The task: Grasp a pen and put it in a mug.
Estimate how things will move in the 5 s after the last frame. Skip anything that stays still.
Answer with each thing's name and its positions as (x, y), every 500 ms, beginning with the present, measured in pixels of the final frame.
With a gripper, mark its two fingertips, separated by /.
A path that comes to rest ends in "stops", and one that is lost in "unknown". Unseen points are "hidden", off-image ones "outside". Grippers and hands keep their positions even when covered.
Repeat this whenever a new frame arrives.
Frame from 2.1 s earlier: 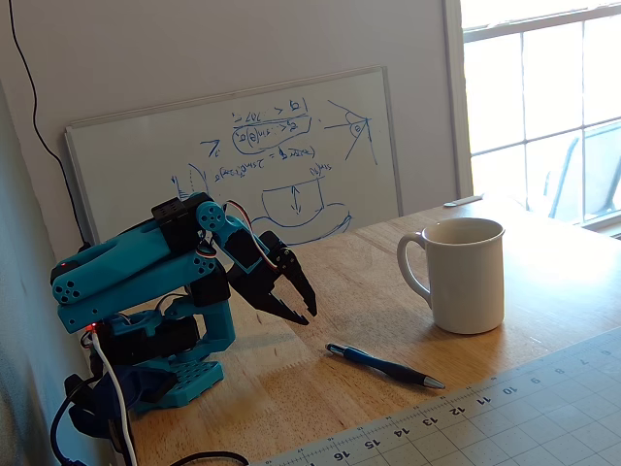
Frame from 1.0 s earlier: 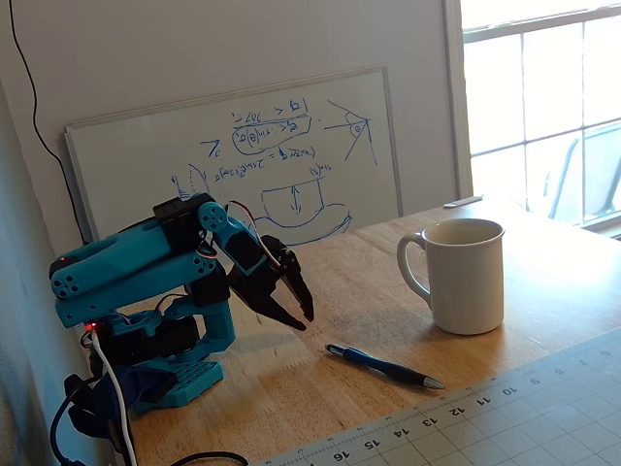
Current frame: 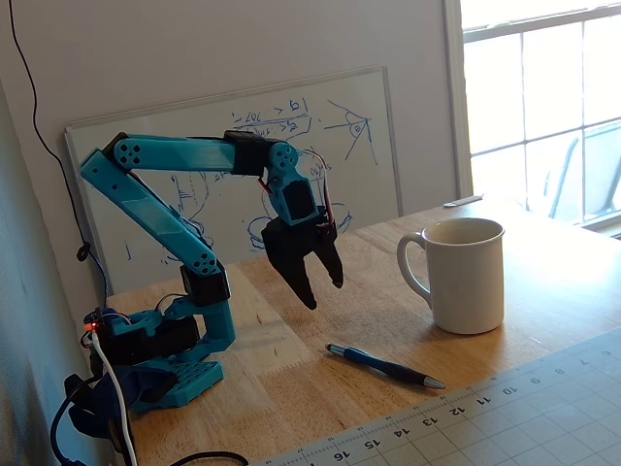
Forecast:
blue and black pen: (385, 367) (385, 367) (385, 367) (383, 370) (381, 374) (381, 371) (387, 344) (394, 316) (402, 243) (406, 127) (441, 132)
gripper: (316, 310)/(338, 291) (322, 332)/(336, 312) (375, 360)/(386, 337) (388, 391)/(403, 366) (384, 395)/(400, 370) (385, 395)/(391, 385) (384, 394)/(388, 388) (404, 352)/(407, 346) (420, 248)/(420, 243) (420, 119)/(417, 116) (454, 118)/(450, 117)

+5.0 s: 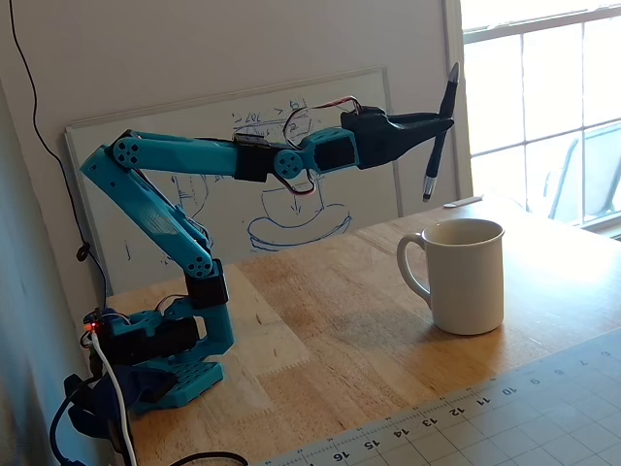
blue and black pen: (441, 132) (456, 141) (462, 201) (468, 248) (470, 256) stops
gripper: (454, 118)/(450, 117) (468, 125)/(464, 126) (476, 194)/(472, 194) (478, 194)/(469, 195) (473, 165)/(464, 161) (435, 157)/(431, 145) (385, 170)/(385, 168) (343, 231)/(344, 229) (318, 316)/(320, 314) (305, 327)/(307, 326) (307, 321)/(309, 319)

